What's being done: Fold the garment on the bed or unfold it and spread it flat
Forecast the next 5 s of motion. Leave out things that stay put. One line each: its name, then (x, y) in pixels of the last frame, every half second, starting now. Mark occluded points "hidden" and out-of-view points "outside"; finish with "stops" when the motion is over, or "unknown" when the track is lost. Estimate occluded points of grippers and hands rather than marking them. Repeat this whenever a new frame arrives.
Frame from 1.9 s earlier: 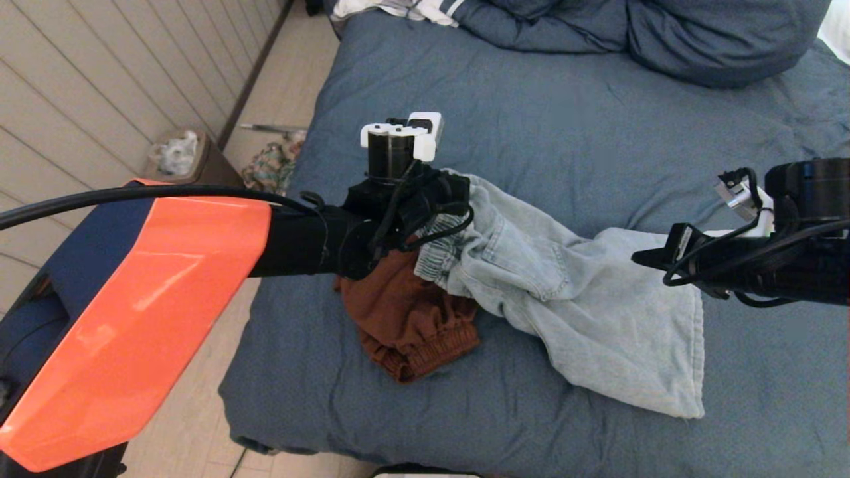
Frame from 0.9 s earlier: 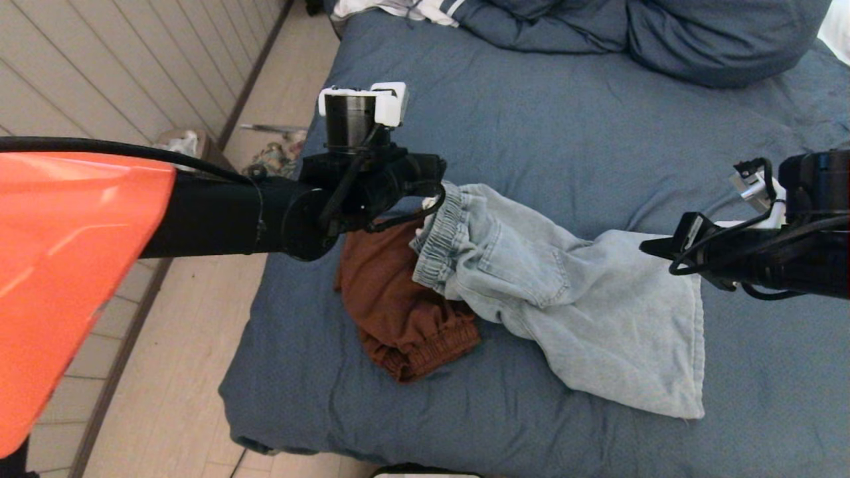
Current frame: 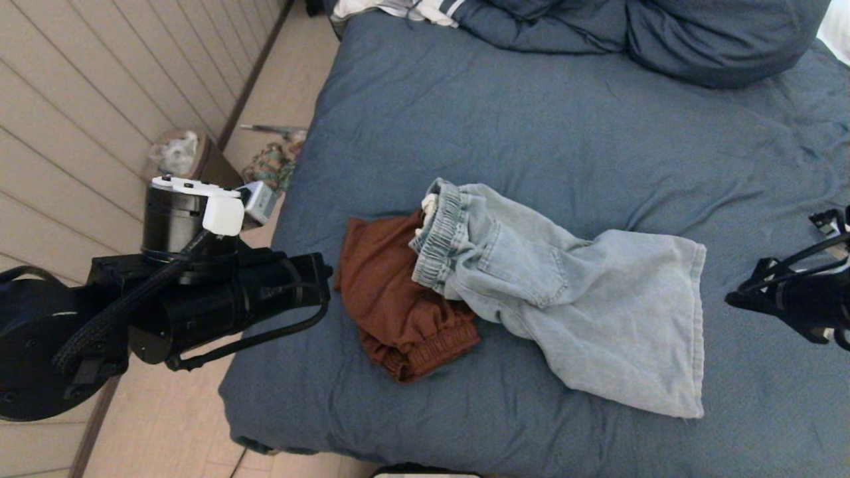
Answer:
light blue jeans: (574, 297) (574, 297) (574, 297) (574, 297) (575, 296) (596, 299) (664, 311) (716, 319) (701, 312) (687, 305) (675, 307)
robot's left gripper: (315, 274) (314, 282) (317, 278) (313, 278) (312, 279) (311, 284) (305, 289) (303, 297) (302, 300) (310, 311) (311, 316)
robot's right gripper: (742, 302) (739, 353) (691, 345) (664, 343) (655, 338) (681, 319) (778, 325) outside outside (797, 265) (683, 276)

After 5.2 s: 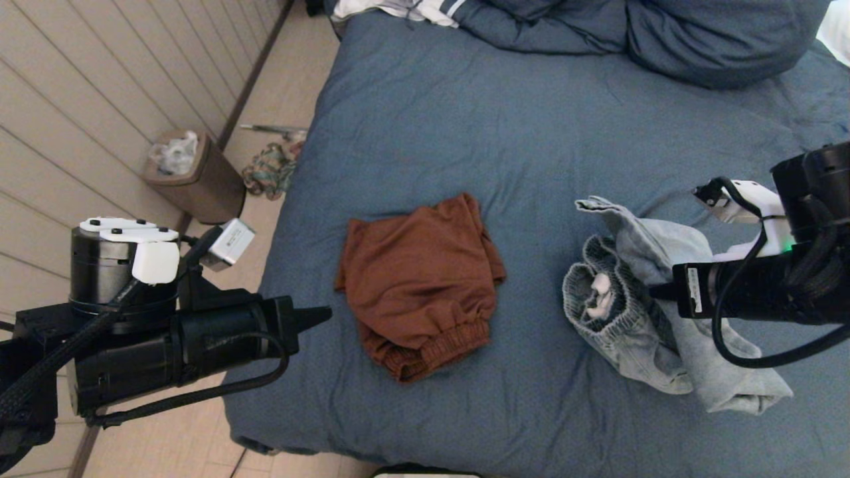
light blue jeans: (671, 312) (653, 321) stops
robot's left gripper: (311, 317) (311, 317) (290, 305) (72, 342) outside outside outside outside outside outside outside
robot's right gripper: (676, 292) (687, 285) (766, 283) (636, 251) outside outside outside outside outside stops

